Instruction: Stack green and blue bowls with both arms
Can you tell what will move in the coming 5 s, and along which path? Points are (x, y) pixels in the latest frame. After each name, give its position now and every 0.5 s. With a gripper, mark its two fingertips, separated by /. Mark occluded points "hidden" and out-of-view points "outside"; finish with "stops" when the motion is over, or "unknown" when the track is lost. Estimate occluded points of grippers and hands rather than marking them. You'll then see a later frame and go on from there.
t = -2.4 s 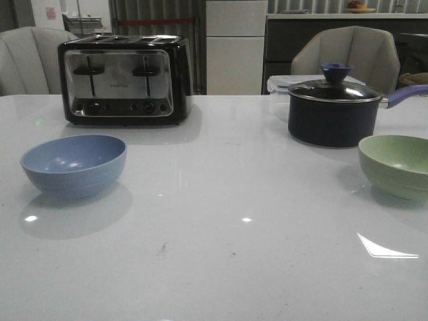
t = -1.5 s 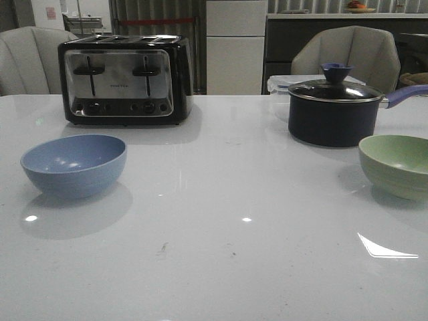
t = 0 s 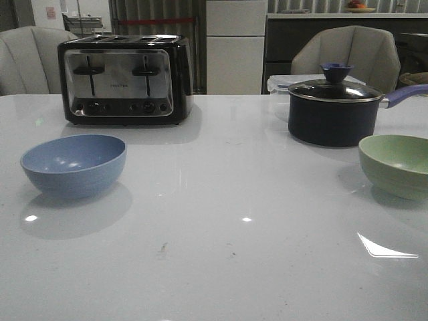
green bowl: (407, 167) (407, 167) (407, 167) (406, 166) (354, 146) (279, 149) (223, 188) (214, 208) (213, 211) stops
robot's right gripper: outside outside outside outside outside (302, 140)/(313, 140) (240, 198)/(251, 195) (243, 193)/(267, 185) (266, 70)/(295, 64) (409, 86)/outside outside

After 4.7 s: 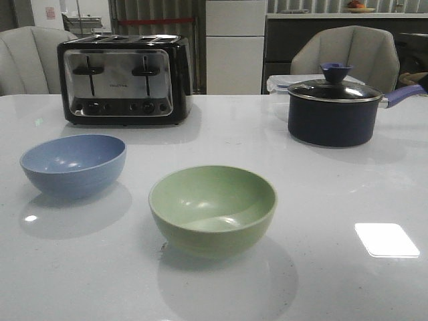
blue bowl: (74, 166) (74, 166) (74, 166) (72, 164) (87, 101) (176, 121) (208, 184) (210, 190) stops
robot's left gripper: outside outside (7, 159)/(44, 160) (35, 173)/(46, 173) (37, 98)/(47, 98) (147, 110)/(156, 111) (173, 177)/(183, 178) (163, 156)/(193, 158) (59, 76)/(87, 80) outside outside

